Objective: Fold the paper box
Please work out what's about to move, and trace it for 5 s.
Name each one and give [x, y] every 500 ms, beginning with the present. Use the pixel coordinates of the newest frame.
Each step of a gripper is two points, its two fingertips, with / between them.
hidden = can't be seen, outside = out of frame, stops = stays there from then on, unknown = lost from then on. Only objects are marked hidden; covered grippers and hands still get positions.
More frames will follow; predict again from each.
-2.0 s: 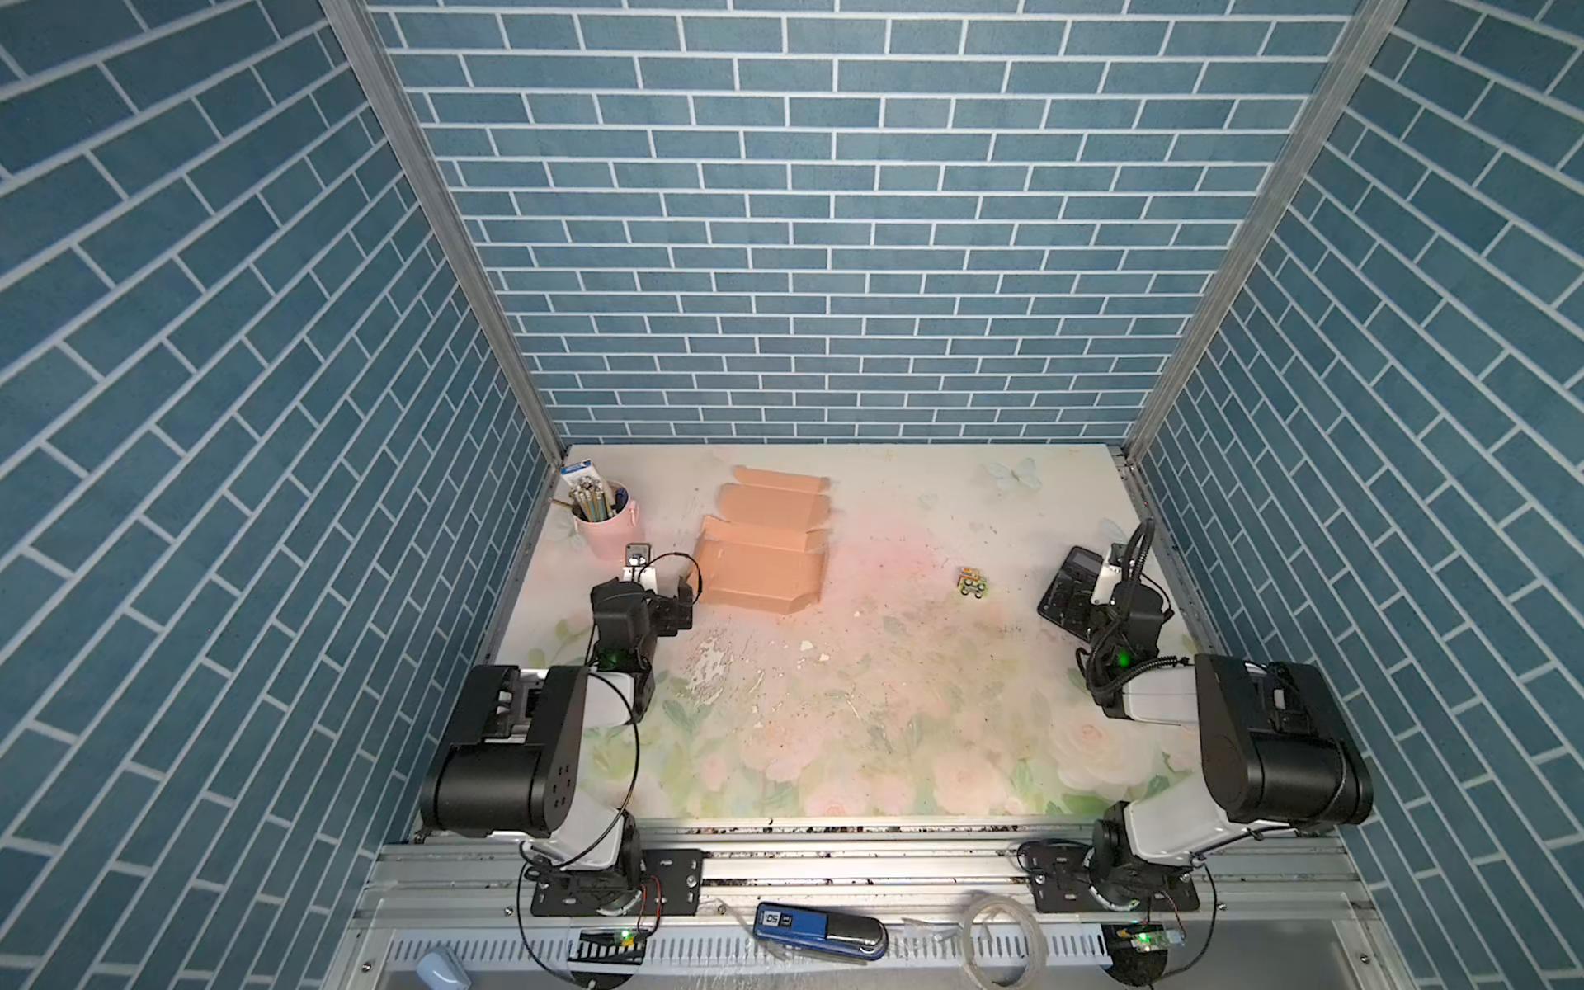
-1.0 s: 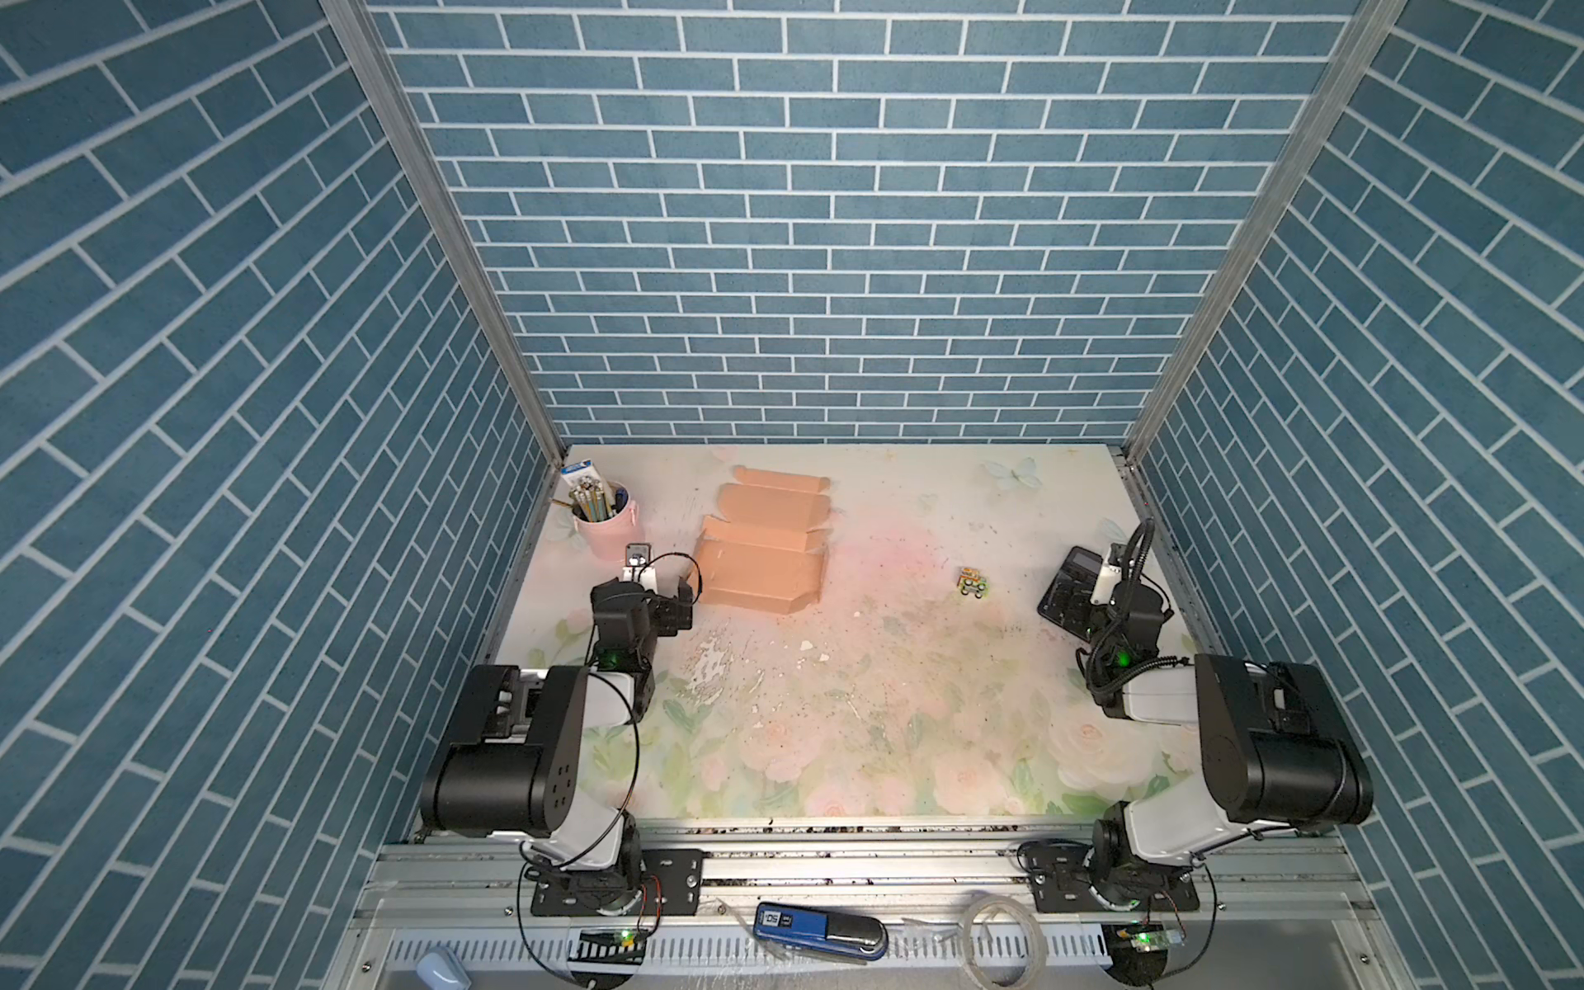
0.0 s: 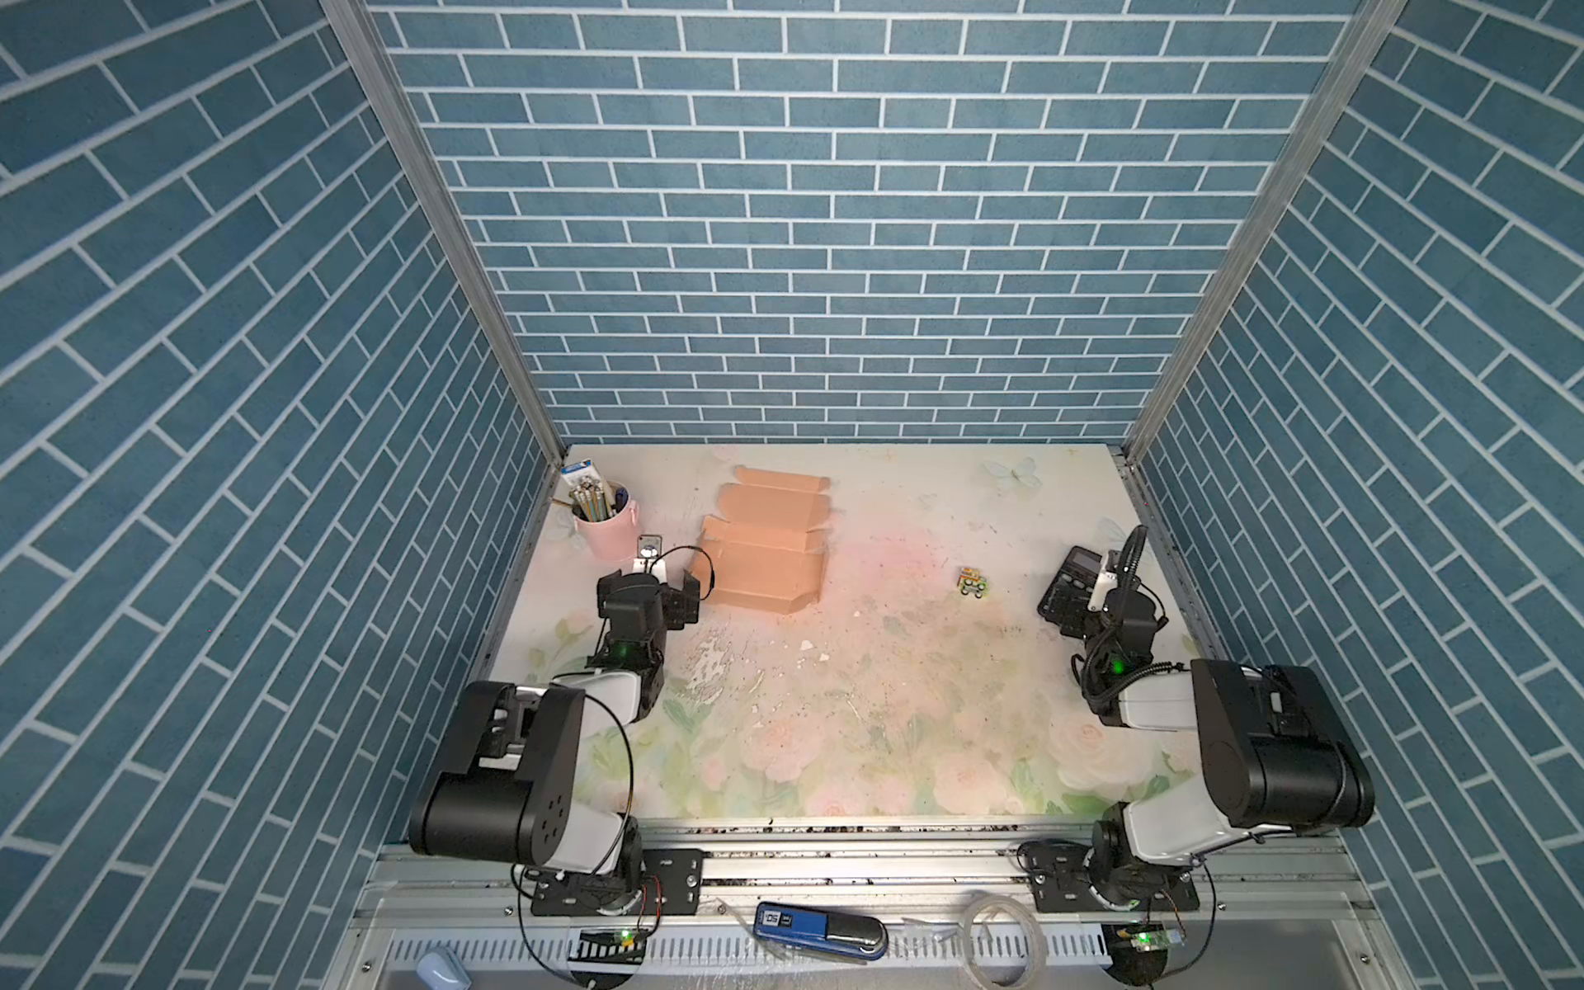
orange paper box: [765, 542] [765, 542] [765, 542] [765, 542] [765, 542] [765, 542] [765, 542] [767, 537] [774, 522] [778, 522] [809, 569]
robot's left gripper: [624, 573]/[685, 575] [641, 523]/[705, 527] [666, 563]/[731, 555] [704, 648]/[744, 612] [735, 630]/[753, 597] [744, 628]/[754, 603] [748, 608]/[752, 597] [745, 596]/[746, 593] [746, 546]/[747, 545] [779, 514]/[782, 512] [850, 576]/[852, 576]
robot's right gripper: [1062, 582]/[1122, 594] [1083, 558]/[1146, 575] [1002, 533]/[1054, 540] [940, 546]/[985, 547] [922, 542]/[965, 540] [899, 551]/[938, 540] [894, 558]/[933, 544] [906, 547]/[947, 533] [939, 530]/[987, 524] [953, 526]/[1004, 523] [962, 533]/[1013, 530]

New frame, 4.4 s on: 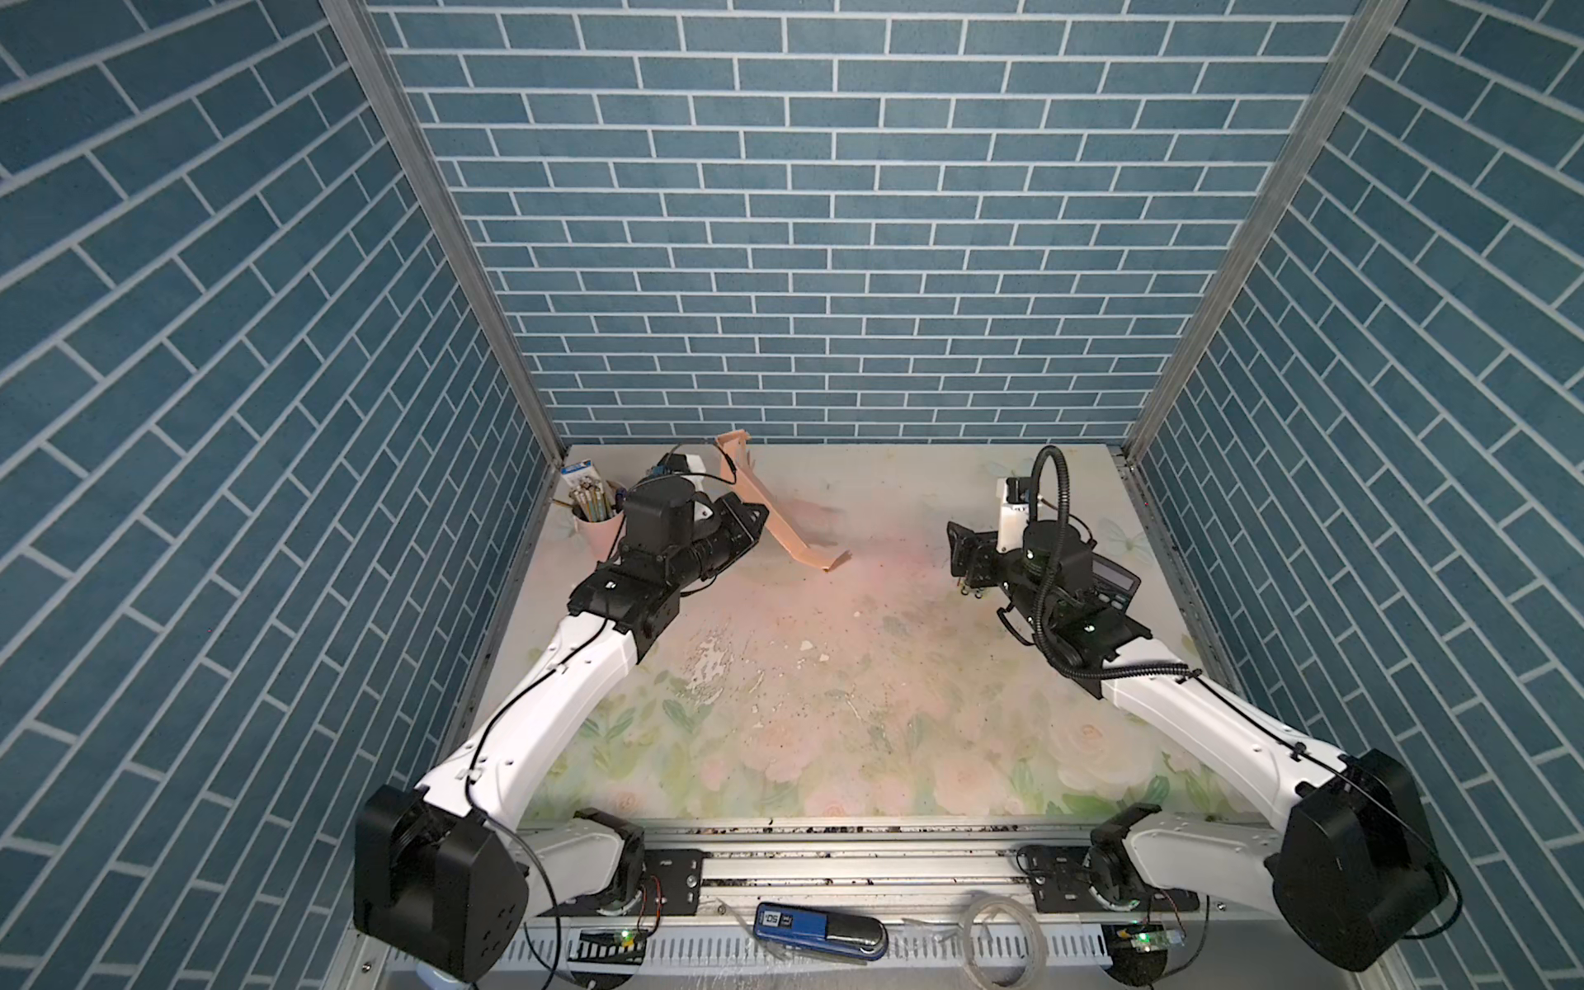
orange paper box: [772, 512] [803, 559] [834, 606] [857, 642] [850, 636] [848, 634] [854, 635] [861, 639] [869, 639] stops
robot's left gripper: [766, 512]/[768, 510] [845, 560]/[847, 559] [789, 609]/[790, 609] [781, 605]/[782, 605] [771, 595]/[772, 596] [772, 595]/[773, 596] [781, 593]/[784, 594] [790, 591]/[792, 592] [811, 580]/[812, 581] stops
robot's right gripper: [951, 526]/[1001, 522] [961, 531]/[1013, 528] [957, 534]/[1008, 531] [922, 549]/[967, 541] [894, 557]/[934, 545] [894, 560]/[931, 546] [876, 570]/[908, 551] [861, 551]/[887, 532] [872, 567]/[891, 550] stops

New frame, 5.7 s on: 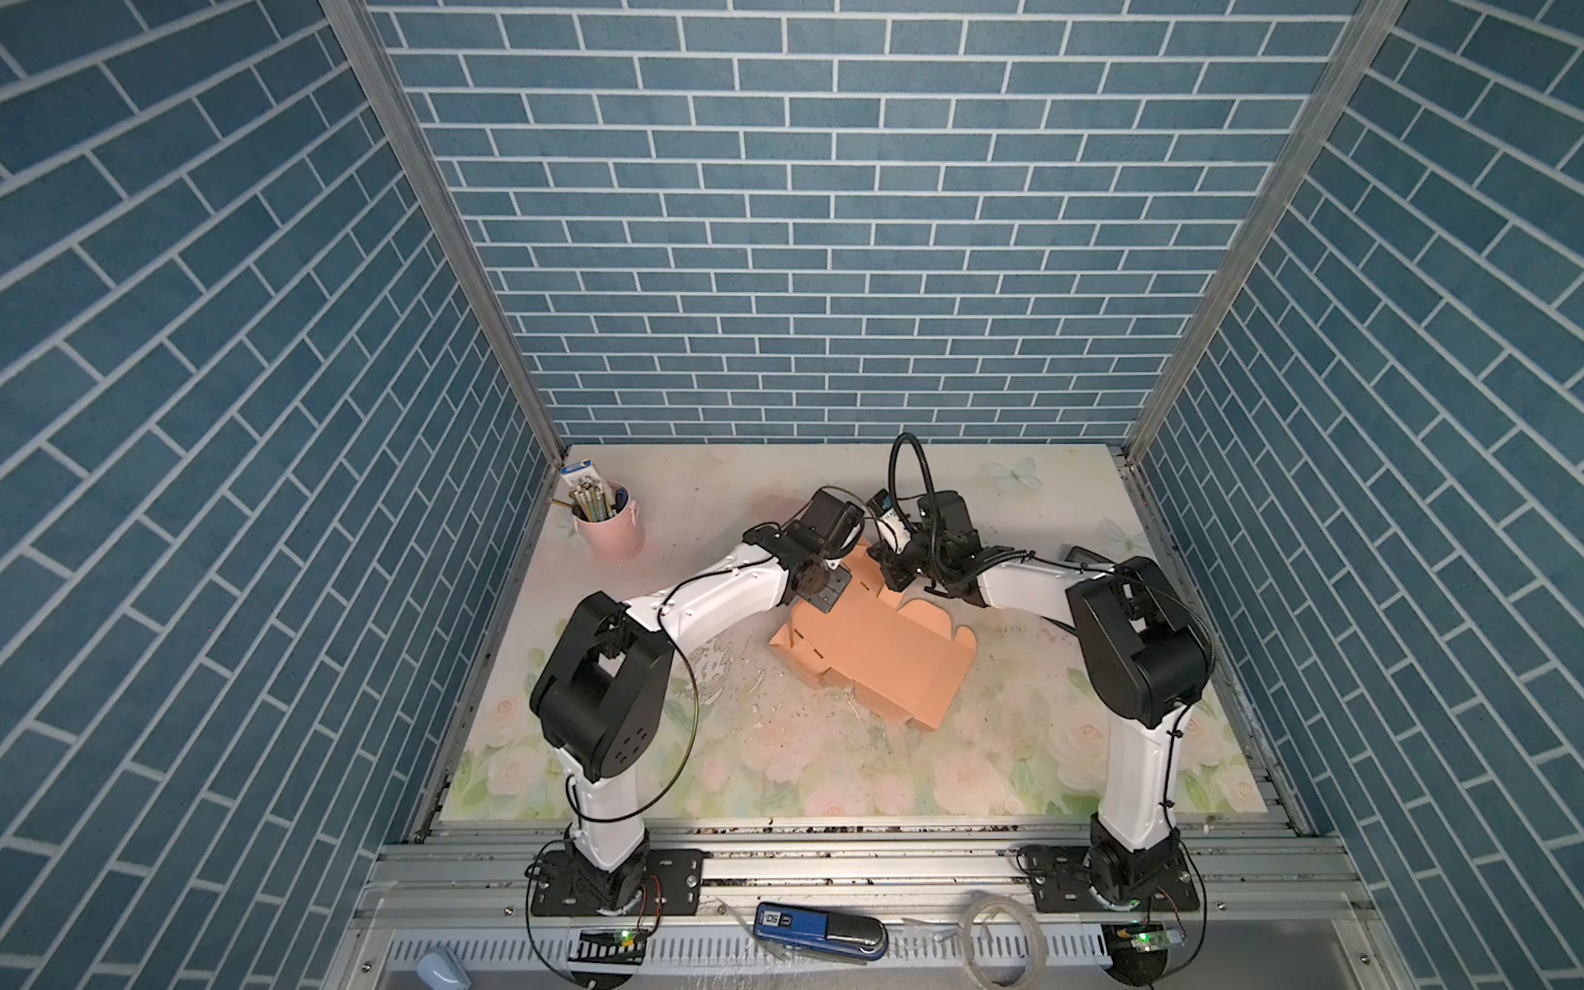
orange paper box: [874, 641] [863, 631] [861, 612] stops
robot's left gripper: [818, 577]/[820, 578] [790, 545]/[822, 556] [743, 573]/[784, 574] [748, 595]/[781, 594] [771, 593]/[788, 592] [775, 585]/[776, 584] [768, 579]/[780, 578] [777, 583]/[778, 583] [777, 570]/[778, 570] [801, 576]/[802, 576] [811, 577]/[812, 577]
robot's right gripper: [868, 552]/[869, 552] [886, 552]/[886, 552] [908, 544]/[908, 544] [913, 550]/[914, 550] [915, 551]/[915, 551] [917, 550]/[918, 550] [917, 550]/[918, 550] [918, 548]/[918, 548] [919, 550]/[920, 550] [911, 545]/[912, 545] [892, 554]/[893, 554]

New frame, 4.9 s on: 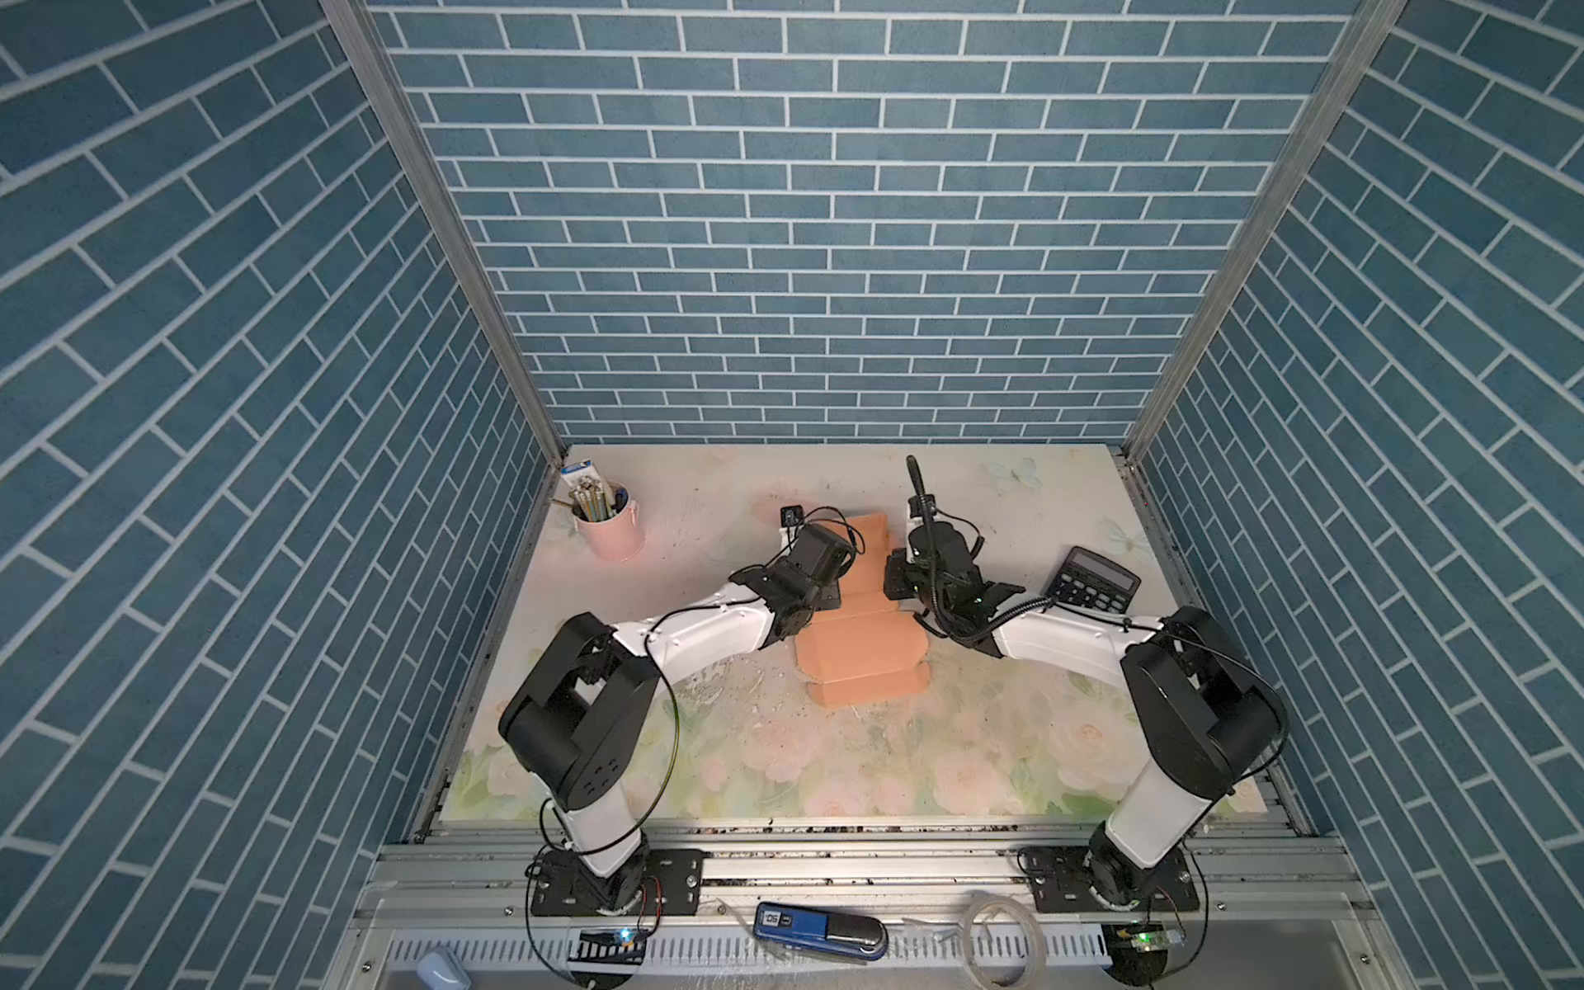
robot's right gripper: [894, 554]/[895, 554] [895, 554]/[895, 554] [901, 560]/[902, 560] [900, 561]/[916, 557] [932, 550]/[944, 548] [942, 558]/[954, 557] [934, 573]/[943, 573] [913, 578]/[920, 576] [901, 582]/[914, 577] [898, 581]/[914, 574] [883, 581]/[900, 572]

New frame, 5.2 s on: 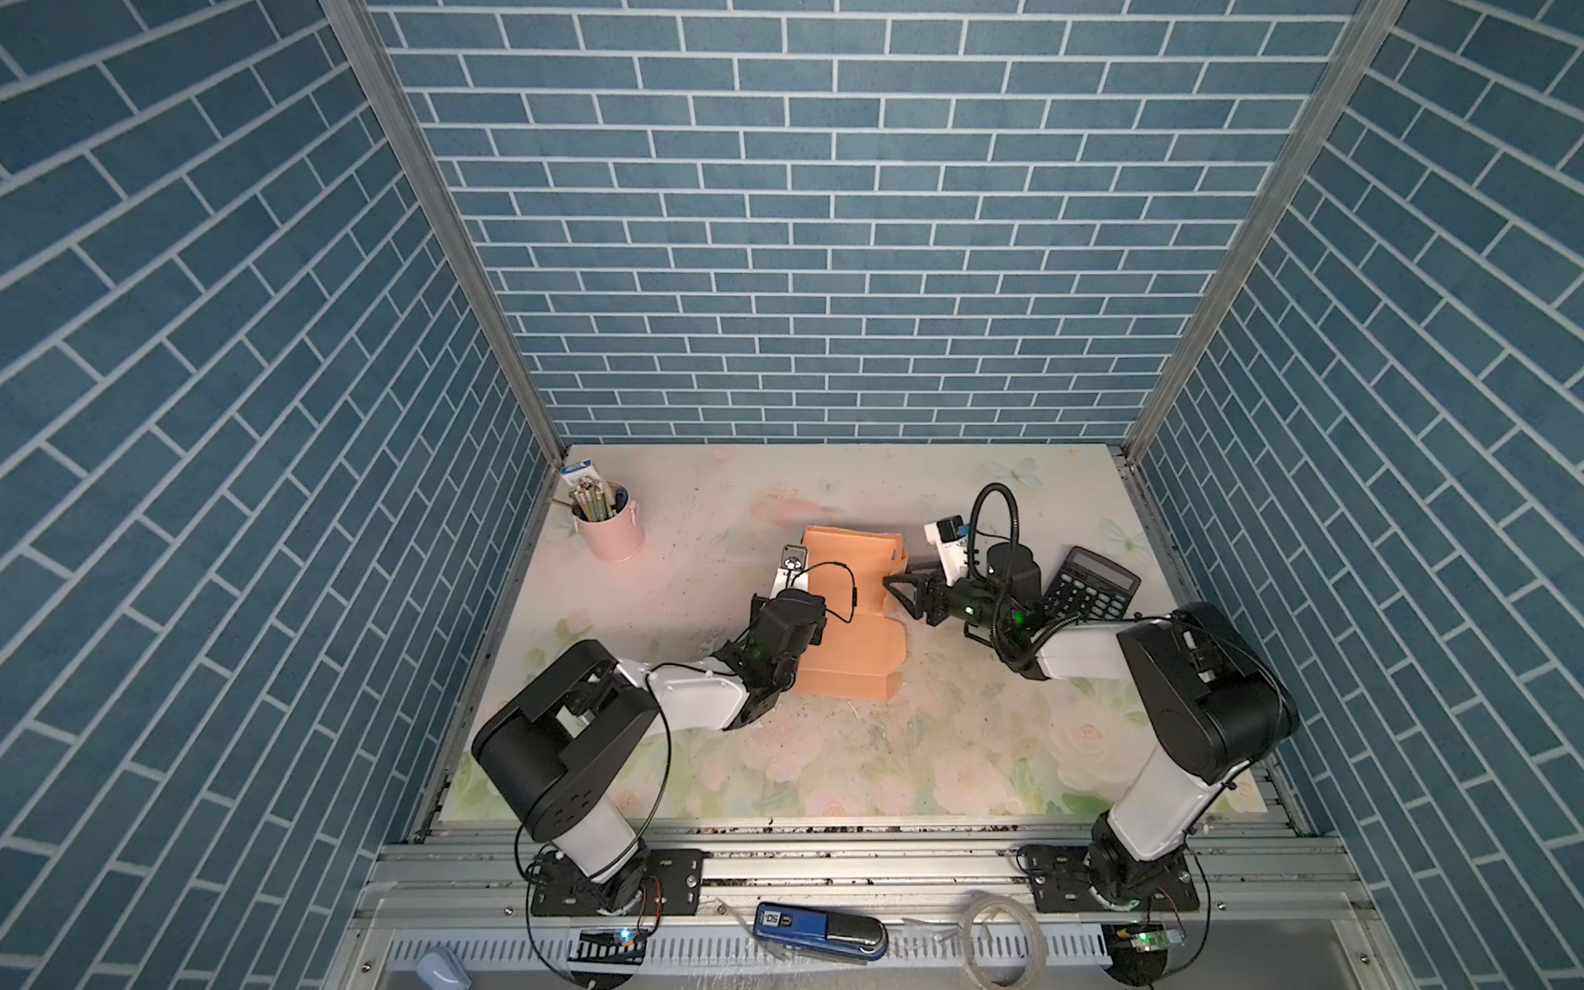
robot's right gripper: [884, 580]/[902, 570] [900, 527]/[919, 520] [882, 546]/[896, 541] [881, 558]/[895, 553] [880, 558]/[893, 553] [877, 558]/[889, 553] [889, 550]/[905, 545] stops

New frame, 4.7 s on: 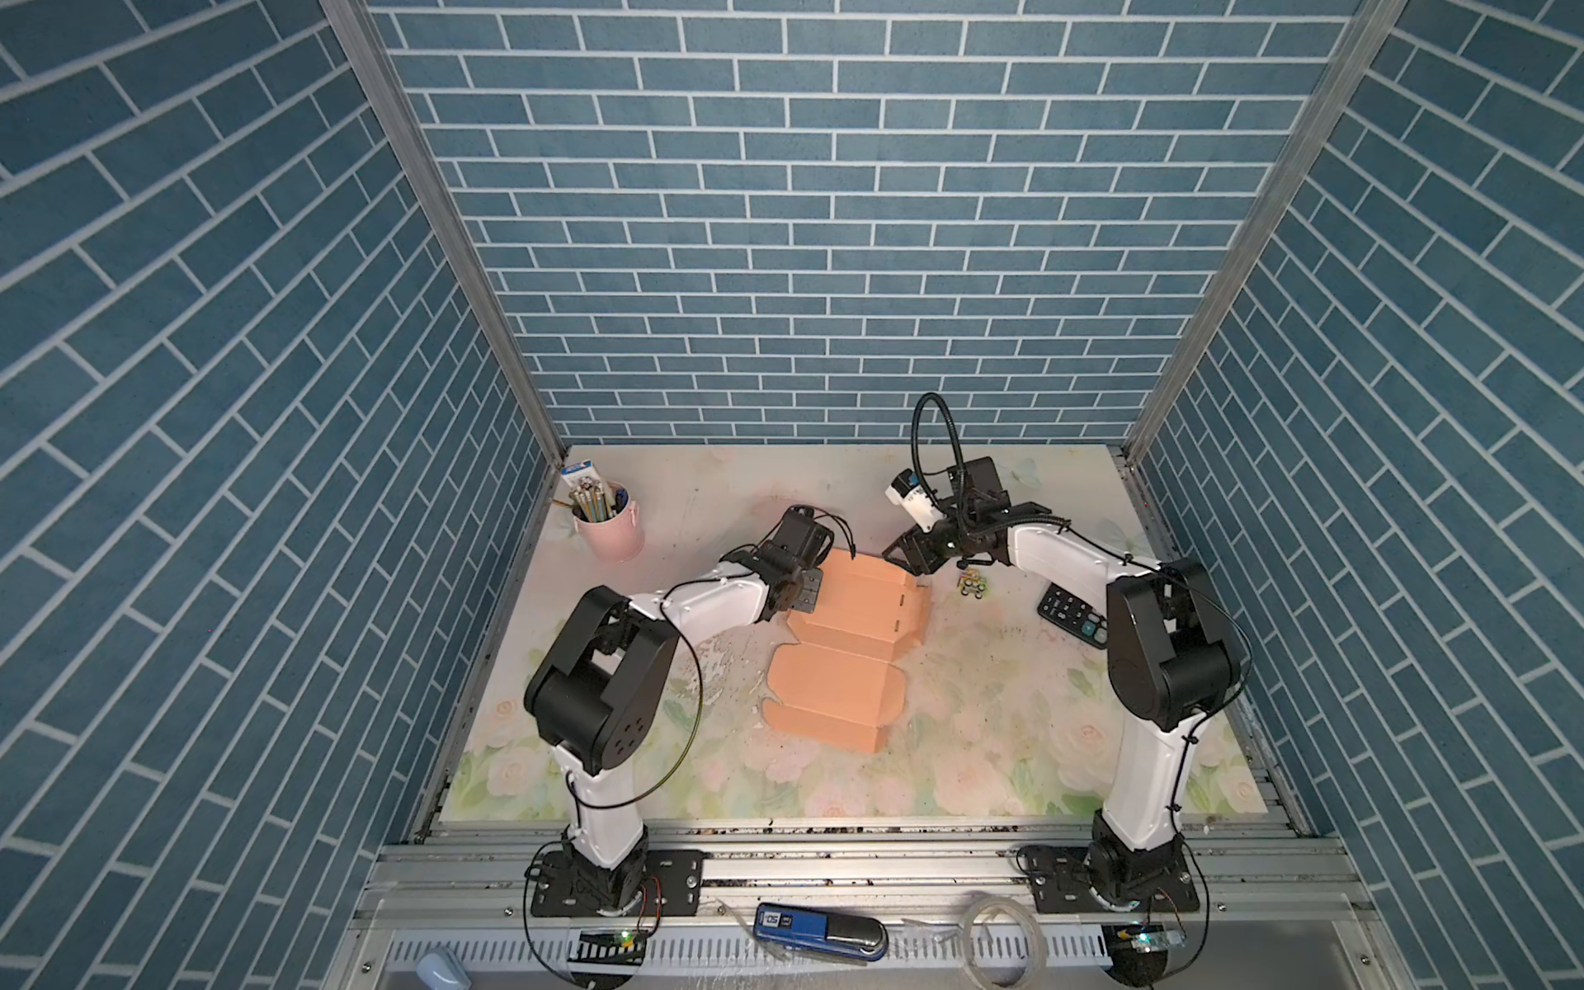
orange paper box: [846, 646] [849, 634] [851, 628] [843, 615] [834, 610] stops
robot's left gripper: [792, 580]/[792, 580] [806, 564]/[807, 565] [808, 559]/[809, 560] [804, 563]/[818, 566] [768, 542]/[794, 544] [748, 555]/[773, 553] [765, 565]/[789, 564] [783, 568]/[804, 569] stops
robot's right gripper: [885, 555]/[905, 540] [886, 566]/[902, 549] [889, 559]/[894, 554] [890, 558]/[891, 558] [889, 549]/[890, 548] [870, 552]/[870, 551] [863, 552]/[863, 551] stops

